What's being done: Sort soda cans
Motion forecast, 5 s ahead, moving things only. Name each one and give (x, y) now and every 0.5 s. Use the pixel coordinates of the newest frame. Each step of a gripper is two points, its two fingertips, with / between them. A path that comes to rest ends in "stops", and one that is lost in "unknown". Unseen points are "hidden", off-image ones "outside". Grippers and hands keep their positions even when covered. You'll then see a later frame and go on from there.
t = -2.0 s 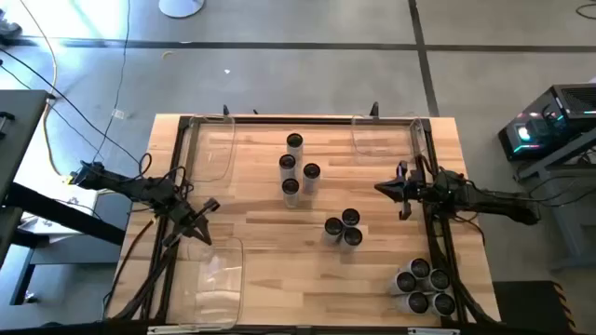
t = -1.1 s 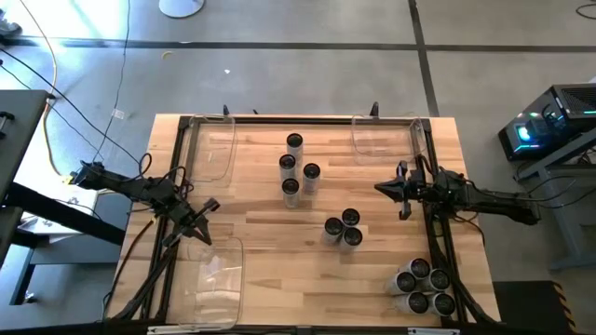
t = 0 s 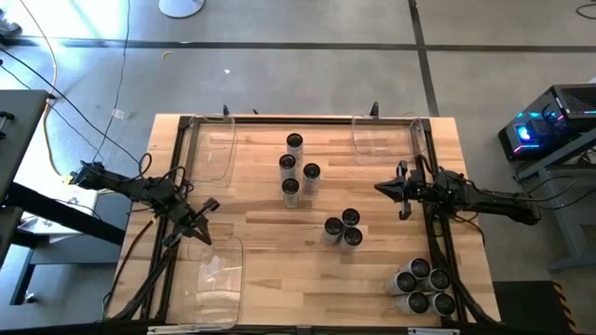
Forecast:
robot's left gripper: (211, 245)/(211, 245) (211, 245)/(211, 245) (206, 242)/(206, 242) (211, 226)/(211, 226) (222, 205)/(222, 205) (225, 201)/(225, 201) stops
robot's right gripper: (374, 186)/(374, 186) (374, 186)/(374, 186) (395, 164)/(395, 164) (388, 176)/(387, 172) (368, 211)/(362, 195) (373, 236)/(374, 219) (400, 252)/(407, 235) (357, 241)/(362, 224) (352, 243)/(362, 227) (347, 246)/(359, 231) (352, 238)/(365, 223)

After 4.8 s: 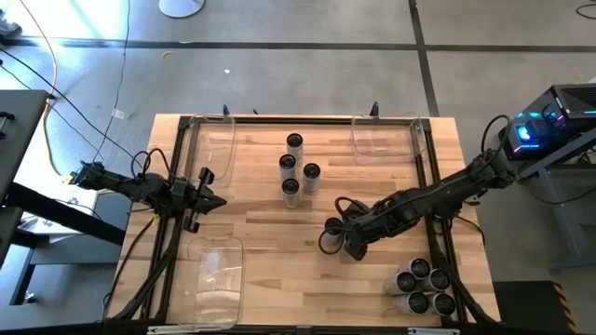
silver can with black top: hidden (349, 241) hidden hidden hidden hidden hidden hidden hidden (360, 128) (361, 127)
robot's right gripper: (350, 242)/(362, 227) (352, 239)/(364, 224) (361, 233)/(375, 218) (358, 229)/(370, 212) (358, 233)/(370, 216) (361, 235)/(372, 218) (380, 221)/(390, 209) (381, 154)/(393, 144) (377, 118)/(389, 110) (366, 120)/(377, 114) (360, 121)/(372, 113)

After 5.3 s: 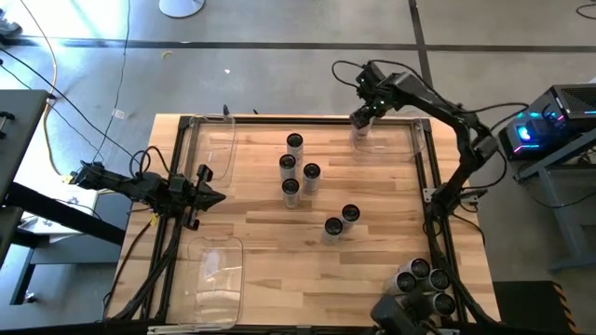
silver can with black top: (348, 219) (348, 219) (348, 219) (348, 219) (356, 196) (359, 169) (361, 143) stops
robot's right gripper: (360, 120)/(375, 110) (359, 151)/(371, 136) (346, 222)/(348, 200) (342, 227)/(344, 206) (344, 202)/(348, 186) (368, 129)/(380, 118) (360, 135)/(371, 126) (359, 136)/(370, 128) stops

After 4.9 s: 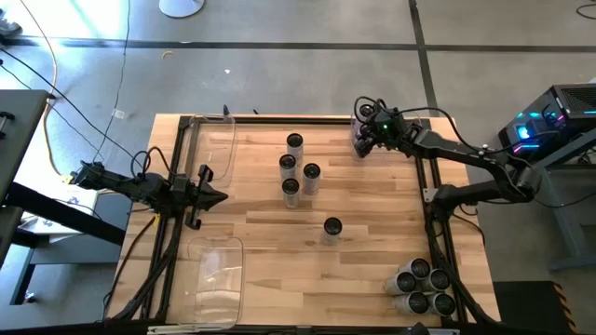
silver can with black top: (332, 232) (332, 232) (332, 232) (331, 232) (331, 231) (329, 231) (307, 229) (283, 230) stops
robot's left gripper: (228, 197)/(228, 197) (228, 197)/(228, 197) (228, 197)/(228, 197) (227, 196)/(227, 196) (227, 193)/(227, 193) (226, 192)/(226, 192) (219, 177)/(219, 177) (232, 192)/(232, 196) (241, 191)/(238, 208) (269, 205)/(264, 225) (287, 215)/(278, 239)
robot's right gripper: (355, 135)/(367, 126) (355, 134)/(367, 125) (358, 122)/(371, 113) (340, 215)/(338, 195) (329, 234)/(329, 215) (325, 236)/(325, 218) (298, 230)/(299, 215) (276, 238)/(276, 220) (282, 235)/(283, 209) (325, 231)/(335, 207) (326, 234)/(336, 210)

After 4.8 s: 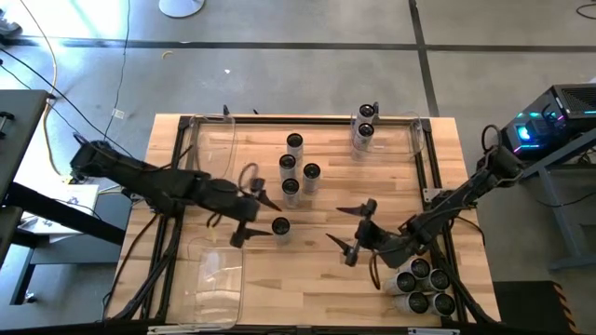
silver can with black top: (281, 231) (281, 231) (281, 231) (279, 240) (277, 251) hidden hidden hidden hidden (200, 303) (200, 303)
robot's left gripper: (281, 211)/(274, 234) (291, 219)/(282, 242) (289, 223)/(281, 244) (284, 225)/(280, 242) (261, 241)/(263, 260) (218, 277)/(221, 297) (216, 289)/(219, 309) (211, 295)/(216, 315) (205, 289)/(212, 308) (200, 287)/(208, 307) (204, 290)/(210, 312)
robot's right gripper: (326, 234)/(336, 210) (326, 234)/(336, 210) (326, 235)/(335, 211) (326, 233)/(335, 208) (322, 236)/(327, 211) (315, 238)/(318, 211) stops

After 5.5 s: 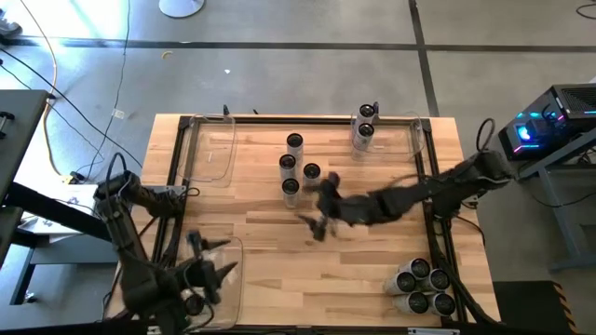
silver can with black top: (288, 169) hidden hidden hidden hidden (251, 253) (235, 283) (249, 266) (263, 254) (271, 249) (273, 249)
robot's left gripper: (232, 239)/(238, 259) (222, 220)/(228, 237) (225, 232)/(230, 249) (226, 233)/(231, 250) (225, 234)/(230, 251) (219, 234)/(224, 254) (216, 226)/(222, 245) (218, 224)/(224, 243) (226, 233)/(233, 252) (249, 231)/(254, 249) (253, 238)/(256, 256)
robot's right gripper: (293, 210)/(301, 187) (276, 174)/(289, 155) (278, 170)/(290, 153) (281, 176)/(292, 160) (271, 182)/(277, 168) (255, 257)/(249, 238) (243, 288)/(232, 271) (249, 272)/(242, 254) (280, 259)/(277, 242) (275, 258)/(271, 241) (273, 263)/(268, 243)

